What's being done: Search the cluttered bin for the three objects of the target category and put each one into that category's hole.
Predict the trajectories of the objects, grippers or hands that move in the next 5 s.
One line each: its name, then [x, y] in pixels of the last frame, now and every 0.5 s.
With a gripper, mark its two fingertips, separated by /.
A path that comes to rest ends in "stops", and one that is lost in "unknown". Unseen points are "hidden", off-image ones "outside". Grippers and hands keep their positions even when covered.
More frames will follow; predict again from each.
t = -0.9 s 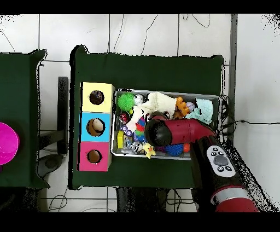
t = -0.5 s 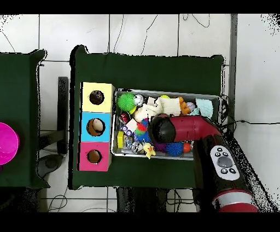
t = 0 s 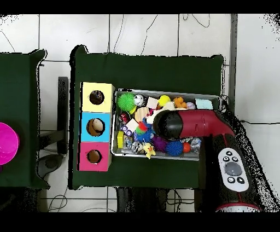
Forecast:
cream knitted cloth: [165, 114] [174, 113] [184, 109] [199, 107] [204, 107] [202, 107] [199, 109] [198, 110] [200, 114] [201, 121] [201, 122]
gripper: [175, 122]/[175, 122] [187, 115]/[187, 115] [198, 105]/[198, 105] [212, 100]/[212, 100] [219, 103]/[219, 103] [210, 110]/[210, 110] [204, 117]/[204, 117] [201, 116]/[201, 116] [202, 124]/[202, 124] [204, 133]/[204, 133] [203, 131]/[203, 131]

